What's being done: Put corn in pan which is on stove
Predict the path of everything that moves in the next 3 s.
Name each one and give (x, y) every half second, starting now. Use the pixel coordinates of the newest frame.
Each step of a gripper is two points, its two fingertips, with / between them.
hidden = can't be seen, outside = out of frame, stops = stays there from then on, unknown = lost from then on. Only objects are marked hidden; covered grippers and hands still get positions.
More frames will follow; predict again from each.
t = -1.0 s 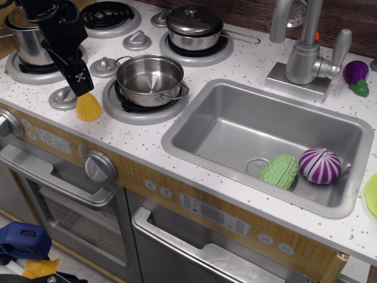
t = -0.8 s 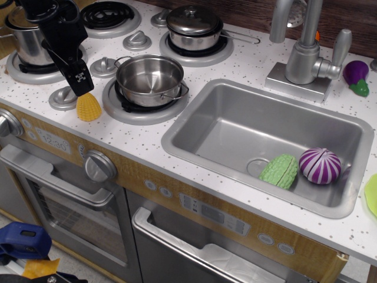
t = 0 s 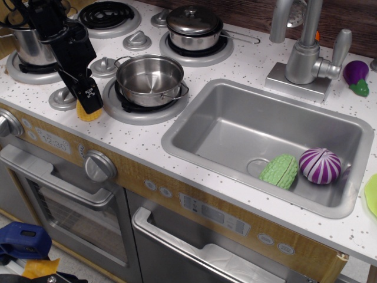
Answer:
yellow toy corn: (88, 108) (90, 109) (91, 110) (95, 97) (95, 67) (119, 60) (143, 80)
black robot gripper: (94, 111)/(87, 93) (95, 116)/(88, 101) (93, 117)/(89, 107) (97, 106)/(93, 95) (96, 75)/(93, 65) (120, 69)/(117, 59) (140, 65)/(135, 51)

